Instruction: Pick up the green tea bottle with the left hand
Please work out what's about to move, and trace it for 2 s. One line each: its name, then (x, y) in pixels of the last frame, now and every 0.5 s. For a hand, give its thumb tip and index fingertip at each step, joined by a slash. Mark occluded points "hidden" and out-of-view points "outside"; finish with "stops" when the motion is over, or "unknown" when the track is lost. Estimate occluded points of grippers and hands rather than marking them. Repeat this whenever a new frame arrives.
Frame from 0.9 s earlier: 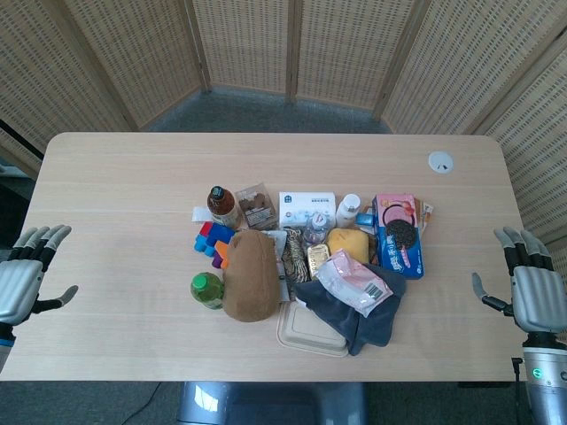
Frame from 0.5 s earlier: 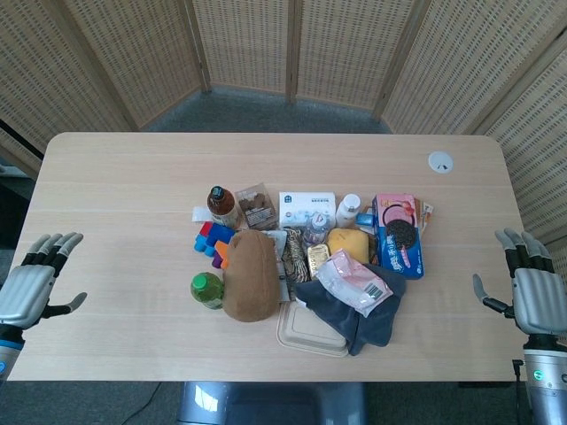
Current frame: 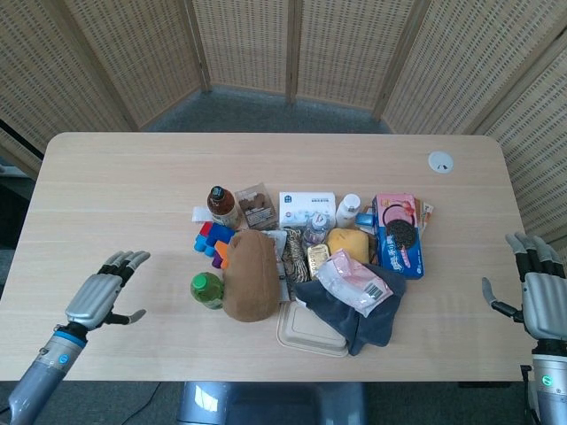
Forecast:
green tea bottle: (208, 290) (208, 290) (208, 290) (206, 282) (180, 251)
left robot hand: (144, 312)/(149, 254) (175, 316)/(175, 258) (206, 312)/(201, 255) (212, 296)/(212, 265) (184, 267)/(190, 234)
right robot hand: (485, 279)/(507, 236) (488, 282)/(511, 238) stops

